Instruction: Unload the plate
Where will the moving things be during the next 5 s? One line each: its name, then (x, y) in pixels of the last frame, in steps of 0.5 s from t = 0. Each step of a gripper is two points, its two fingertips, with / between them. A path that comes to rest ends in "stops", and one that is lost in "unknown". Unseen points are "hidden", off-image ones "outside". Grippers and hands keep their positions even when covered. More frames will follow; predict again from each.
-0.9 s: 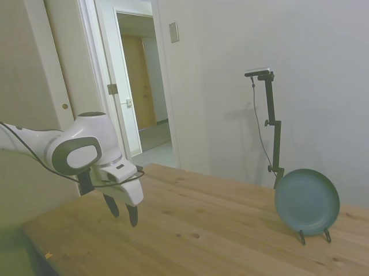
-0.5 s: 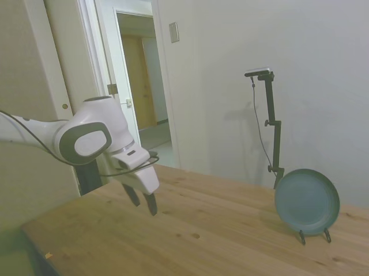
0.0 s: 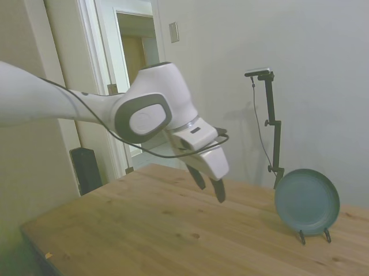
teal plate: (307, 202) (307, 202) (307, 202) (307, 202) (307, 202) (307, 202) (307, 202) (307, 202) (306, 201) (306, 200) (308, 188)
gripper: (226, 199)/(208, 187) (234, 184)/(215, 172) (276, 176)/(256, 163) (287, 176)/(267, 165) (296, 176)/(273, 166) (293, 180)/(270, 170) (295, 185)/(272, 174) (294, 186)/(275, 176) (288, 180)/(277, 175) (283, 180)/(281, 179) (283, 173)/(283, 173)

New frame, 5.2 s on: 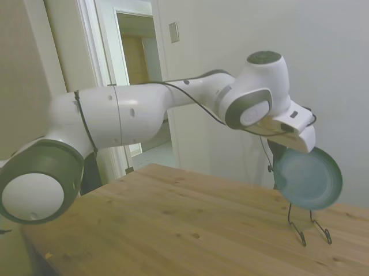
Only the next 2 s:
teal plate: (308, 177) (246, 153) (226, 213) (229, 221) (231, 227)
gripper: (277, 150)/(277, 150) (224, 135)/(224, 135) (206, 191)/(206, 191) (208, 208)/(208, 208) (209, 211)/(209, 211)

